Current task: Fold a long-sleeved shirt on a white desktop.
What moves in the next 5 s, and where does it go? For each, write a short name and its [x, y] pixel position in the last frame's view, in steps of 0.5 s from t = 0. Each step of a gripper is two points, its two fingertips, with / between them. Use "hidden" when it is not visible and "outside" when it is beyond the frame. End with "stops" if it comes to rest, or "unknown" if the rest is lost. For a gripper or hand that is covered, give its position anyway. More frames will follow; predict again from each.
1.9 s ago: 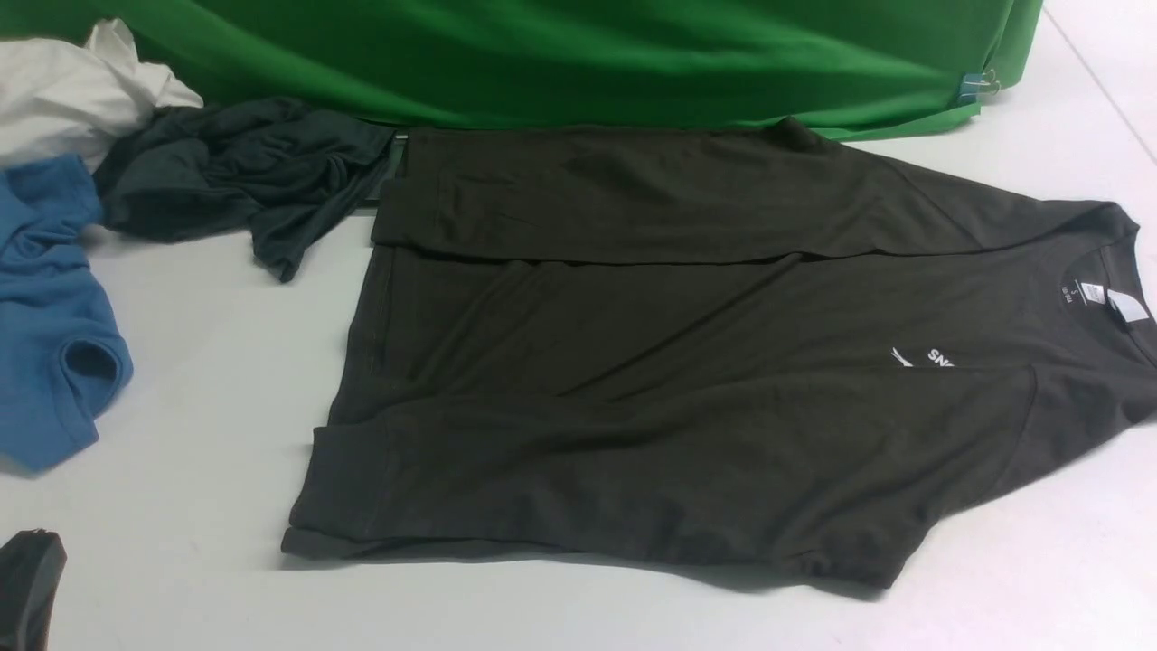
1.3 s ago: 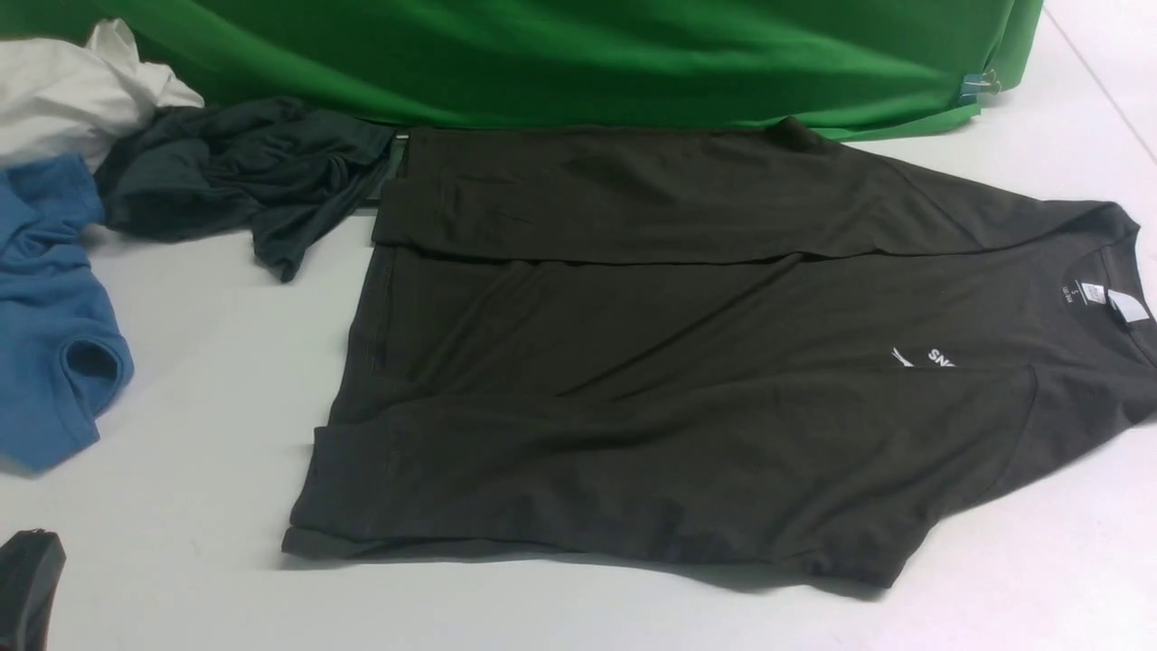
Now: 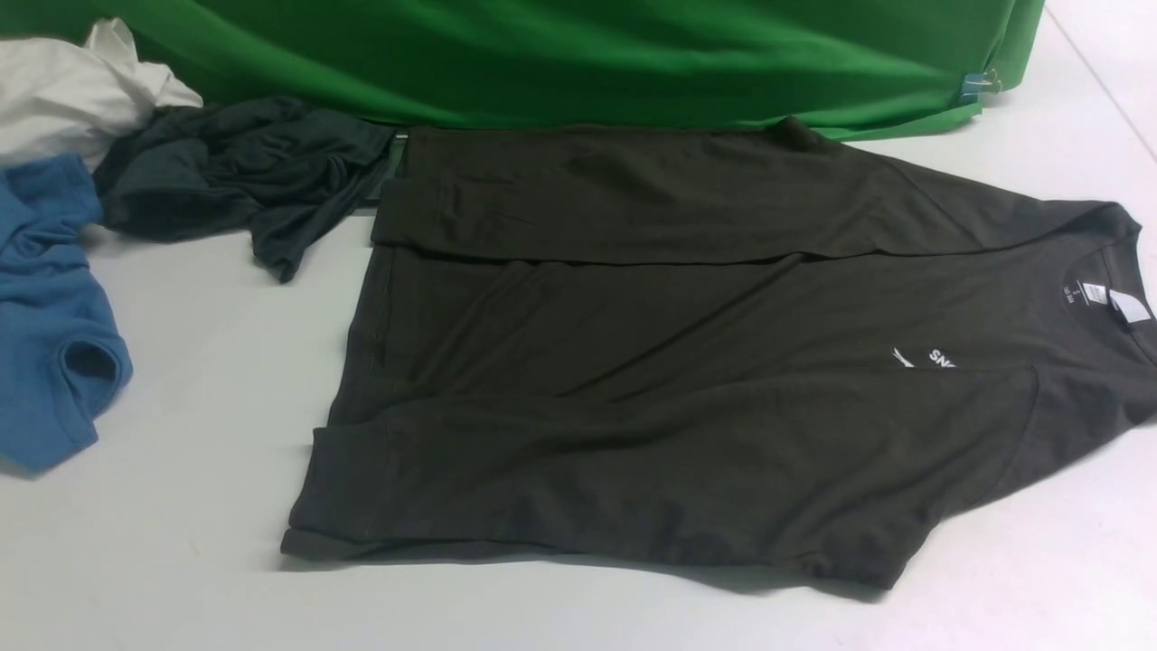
robot's left gripper: outside outside [112, 295]/[117, 294] [255, 441]/[306, 439] [321, 439]/[370, 445] [354, 433]/[359, 433] [365, 249]/[370, 250] [369, 248]/[374, 248] [346, 208]/[400, 202] [365, 235]/[422, 219] [386, 232]/[426, 219]
robot's right gripper: outside outside outside [1048, 306]/[1090, 296] [1043, 311]/[1085, 299] [1043, 311]/[1085, 300] [1043, 311]/[1085, 300] [1044, 310]/[1085, 298] [989, 267]/[1028, 254] [938, 244]/[974, 235] [940, 231]/[976, 222]

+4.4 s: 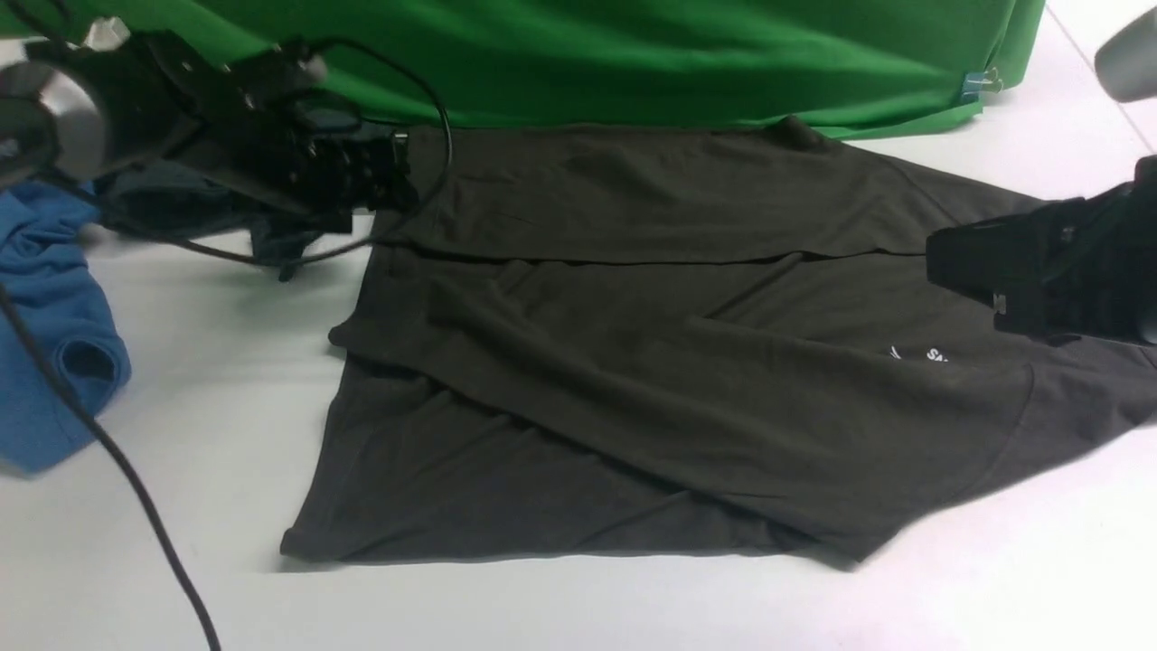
robot's left gripper: [357, 223]/[416, 207] [383, 235]/[430, 220] [404, 226]/[406, 225] [379, 175]/[381, 174] [356, 214]/[394, 211] [380, 227]/[403, 225] [383, 201]/[385, 200] [395, 219]/[397, 218] [347, 186]/[349, 185] [338, 221]/[355, 217] [379, 281]/[426, 260]

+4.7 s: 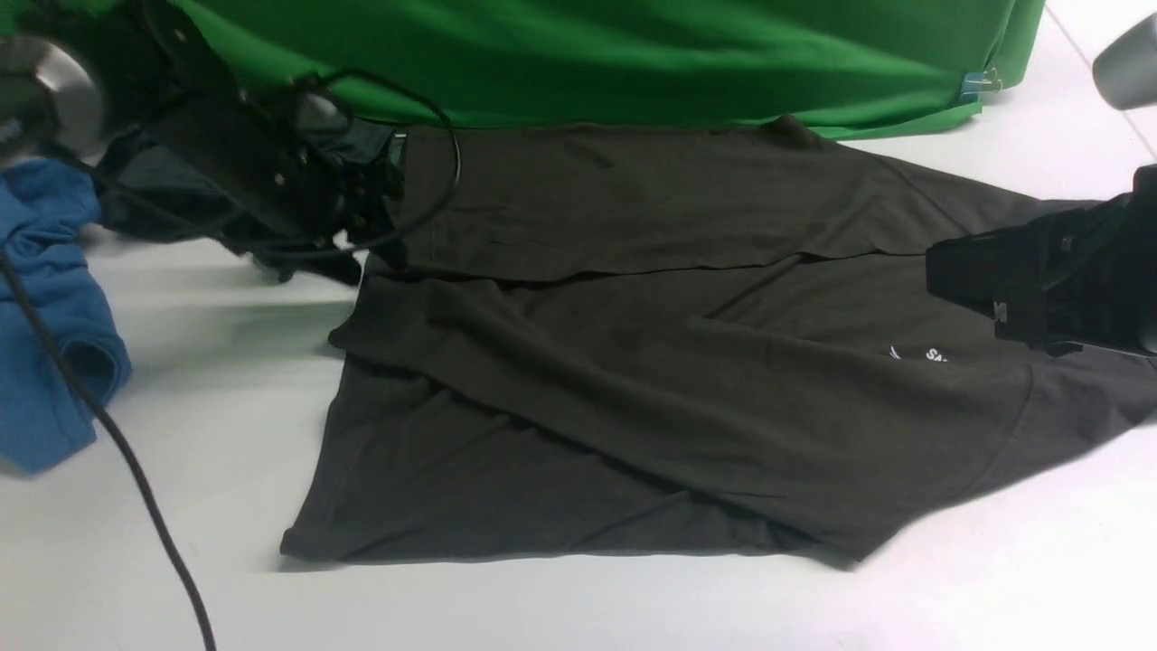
robot's left gripper: [361, 276]/[403, 262] [389, 269]/[431, 249] [402, 263]/[414, 258] [389, 233]/[397, 230] [377, 229]/[386, 226] [355, 304]/[371, 301] [242, 446]/[329, 431] [282, 524]/[349, 510] [316, 486]/[318, 486] [296, 480]/[300, 479] [262, 523]/[338, 508]
robot's right gripper: [935, 268]/[971, 259] [934, 287]/[969, 277] [933, 289]/[968, 279] [933, 289]/[968, 279] [936, 283]/[971, 273] [946, 283]/[982, 271] [922, 343]/[956, 329] [920, 381]/[975, 339] [907, 544]/[935, 463] [876, 585]/[896, 500] [865, 561]/[888, 477]

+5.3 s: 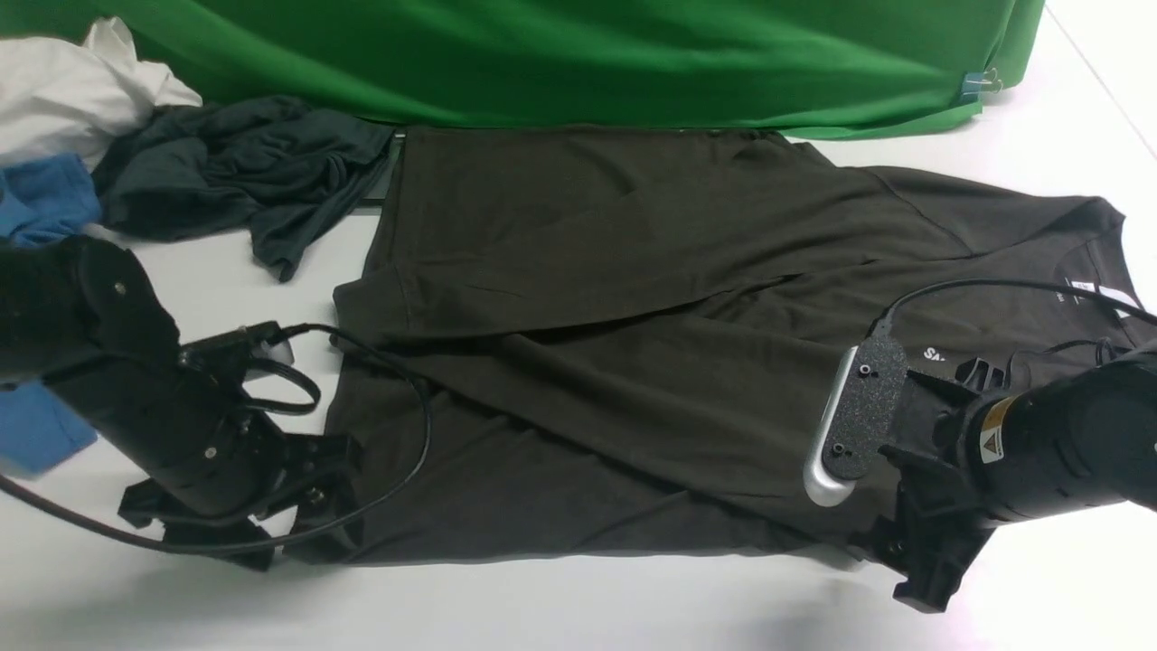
dark long-sleeved shirt: [691, 344] [691, 344] [691, 344] [697, 346] [719, 357] [727, 338] [727, 300] [729, 269] stops
robot's left gripper: [272, 556]/[354, 539] [324, 530]/[332, 529] [328, 530]/[332, 529] [328, 528]/[332, 527] [302, 474]/[306, 474] [281, 449]/[285, 449] [329, 172]/[333, 171] [389, 145]/[427, 141] [257, 83]/[341, 66] [307, 304]/[380, 251] [354, 338]/[413, 283]
robot's right gripper: [860, 546]/[885, 464] [876, 569]/[896, 484] [848, 551]/[862, 471] [853, 541]/[856, 522] [923, 536]/[925, 527] [942, 513]/[944, 504] [889, 222]/[892, 215] [783, 169]/[811, 142] [848, 80]/[925, 56] [917, 163]/[1006, 157] [928, 157]/[1018, 148]

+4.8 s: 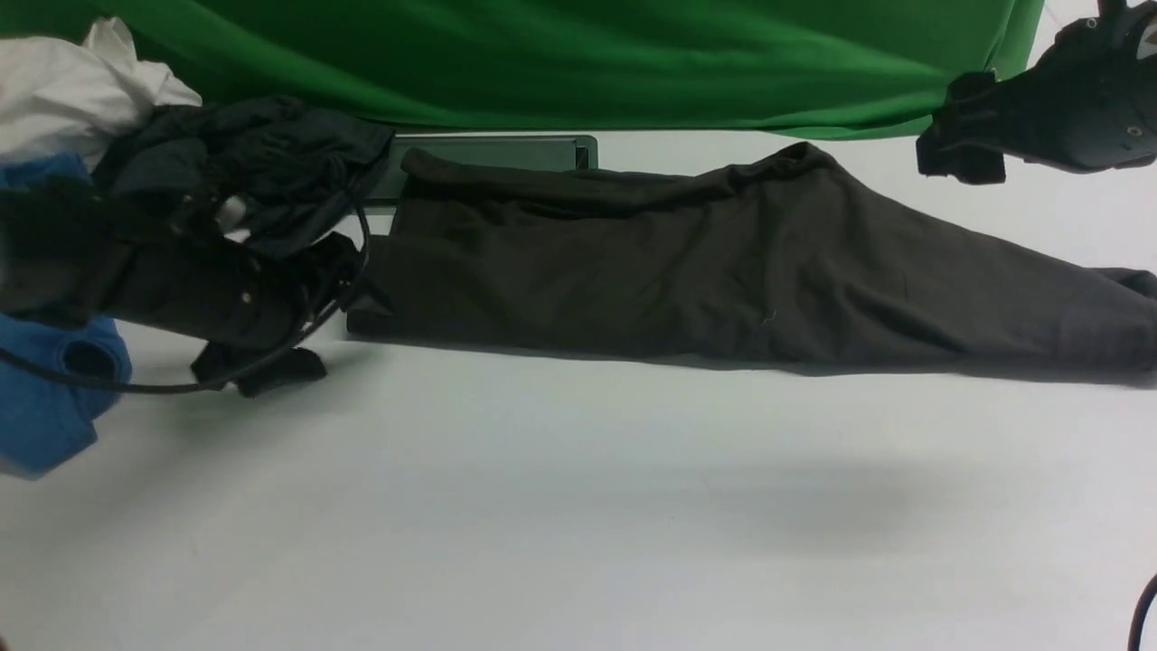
dark long-sleeved shirt: [732, 277] [736, 277] [741, 280] [722, 265] [704, 250] [767, 269] [884, 309] [931, 325] stops
robot's left gripper: [325, 362]/[389, 307] [381, 307]/[435, 260] [399, 315]/[411, 308] [305, 368]/[319, 361] [311, 160]/[324, 153] [999, 119]/[1017, 118] [1053, 238]/[1139, 245] [682, 240]/[765, 241] [763, 334]/[832, 323] [779, 349]/[783, 349] [757, 360]/[761, 360]
robot's right gripper: [927, 158]/[1018, 149] [931, 175]/[1021, 164] [1022, 171]/[1054, 167] [1155, 135]/outside [1155, 76]/outside [1154, 89]/outside [1150, 92]/outside [1146, 74]/outside [983, 209]/[1063, 196] [940, 290]/[1010, 272] outside

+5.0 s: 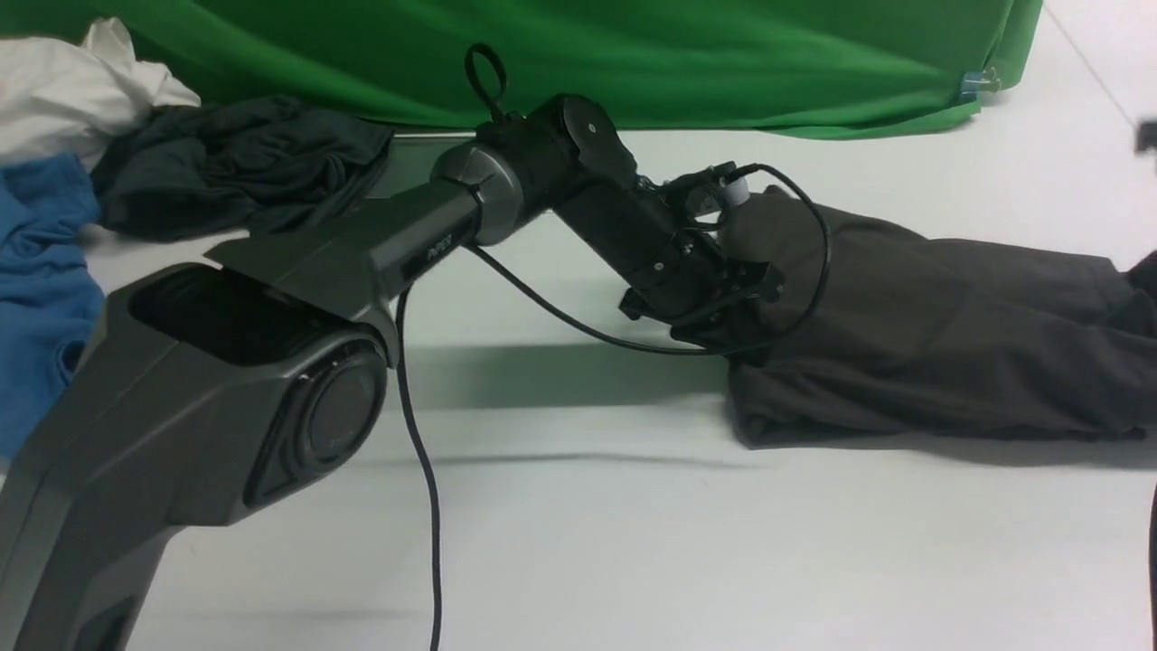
dark long-sleeved shirt: [933, 331] [803, 332] [674, 334] [623, 332] stops
robot's left gripper: [757, 360]/[761, 360] [496, 308]/[501, 309] [419, 375]/[424, 375] [422, 368]/[426, 368] [422, 364]/[426, 364] [420, 365]/[424, 365] [410, 360]/[428, 361] [315, 197]/[408, 204] [251, 190]/[308, 198] [134, 641]/[137, 643] outside
robot's right gripper: outside [992, 104]/[1079, 102] [804, 156]/[861, 145] [761, 293]/[808, 274] [778, 273]/[779, 273] [832, 192]/[834, 191] [832, 202]/[860, 189] [943, 0]/outside outside outside outside

